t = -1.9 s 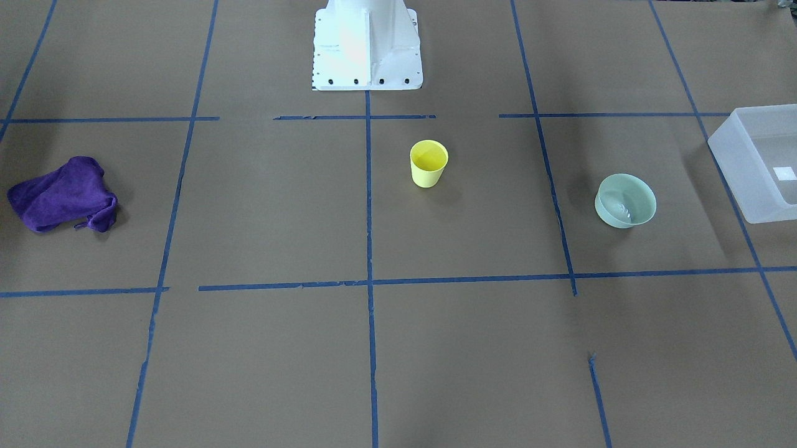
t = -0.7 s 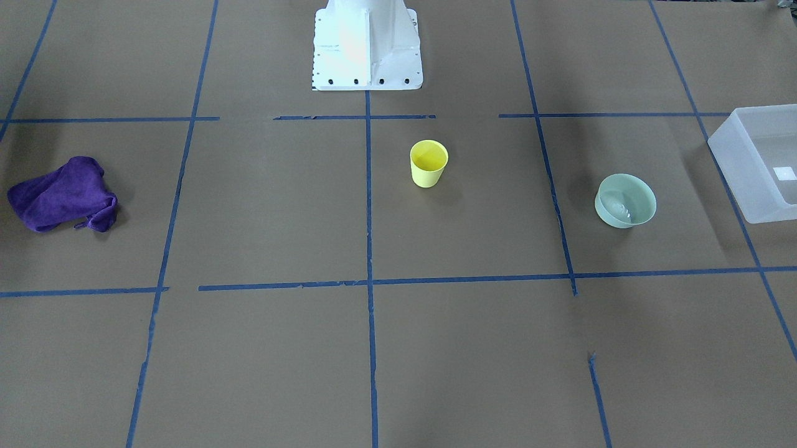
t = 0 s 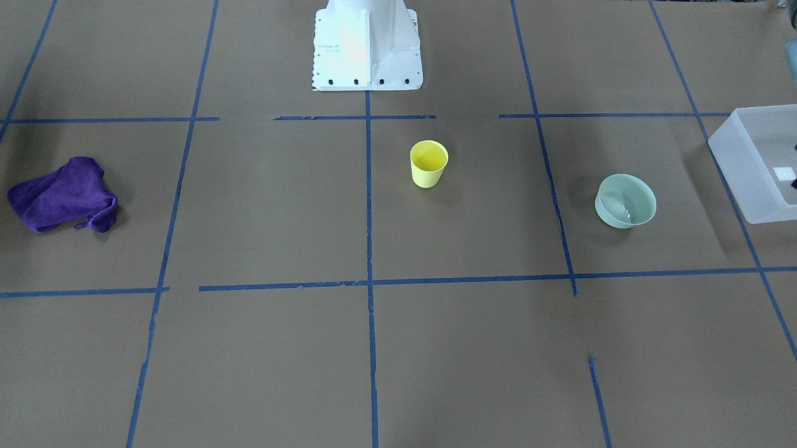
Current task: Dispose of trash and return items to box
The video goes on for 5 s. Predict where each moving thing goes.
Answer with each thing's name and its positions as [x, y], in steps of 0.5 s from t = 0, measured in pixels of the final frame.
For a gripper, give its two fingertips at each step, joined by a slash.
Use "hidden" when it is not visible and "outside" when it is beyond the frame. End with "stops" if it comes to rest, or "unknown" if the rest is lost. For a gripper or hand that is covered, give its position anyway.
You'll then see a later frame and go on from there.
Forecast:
yellow cup: [428, 163] [428, 163] [428, 163] [428, 163] [428, 163] [428, 163] [428, 163] [431, 164] [446, 168] hidden hidden
robot's left gripper: outside/[794, 191] [670, 215]/[620, 197] [530, 171]/[488, 165] [455, 143]/[426, 145] [446, 138]/[420, 141] [451, 144]/[428, 148] [458, 156]/[436, 160] [451, 159]/[441, 161] [472, 167]/[471, 167] [626, 192]/[624, 192] outside

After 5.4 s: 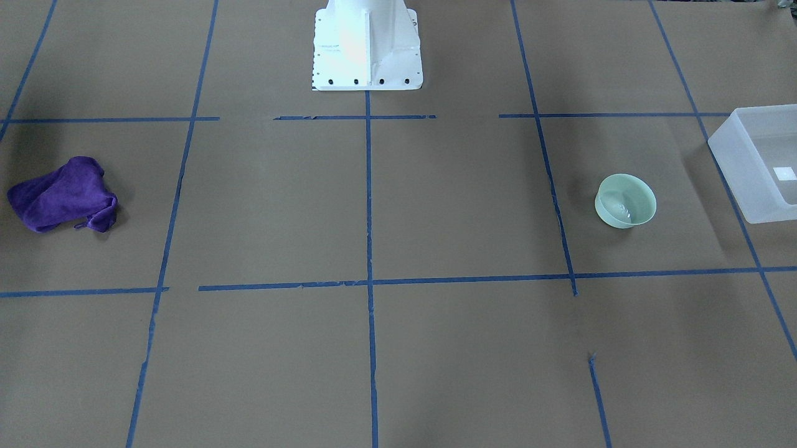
yellow cup: hidden hidden [790, 149] [782, 150] [772, 148] [772, 149] [769, 149] stops
purple cloth: [65, 197] [65, 197] [65, 197] [65, 197] [65, 197] [65, 197] [65, 197] [62, 198] [47, 206] [31, 214] hidden
robot's left gripper: outside outside outside [790, 142]/[789, 142] [783, 148]/[769, 142] [790, 161]/[767, 150] outside/[768, 168] outside/[775, 172] stops
robot's right gripper: outside outside outside outside outside outside [70, 188]/[18, 206] [118, 185]/[68, 196] [100, 190]/[86, 193] [49, 202]/[47, 203] outside

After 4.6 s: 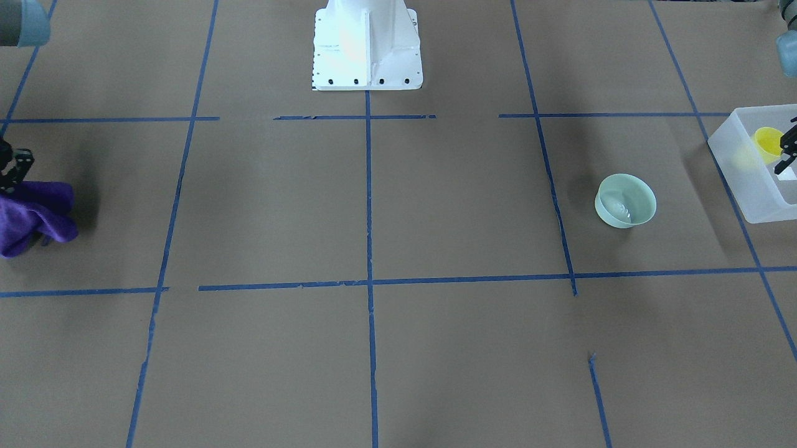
pale green bowl: [625, 200] [625, 200] [625, 200] [625, 200] [625, 200] [625, 200] [627, 197] [635, 184] [684, 172] [773, 162] [794, 160]
robot's left gripper: outside/[777, 173] outside/[779, 172] outside/[789, 172] outside/[769, 171] [729, 188]/[695, 182] [671, 192]/[651, 191] [652, 195]/[638, 195] [637, 190]/[637, 190] [704, 179]/[703, 179] outside outside
robot's right gripper: [13, 205]/[11, 205] outside outside outside outside outside stops

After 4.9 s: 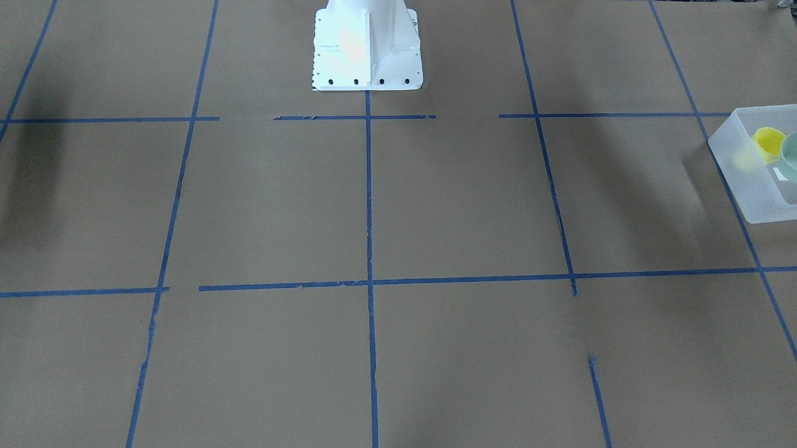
pale green bowl: [795, 158] [792, 166] [789, 174] [786, 182] stops

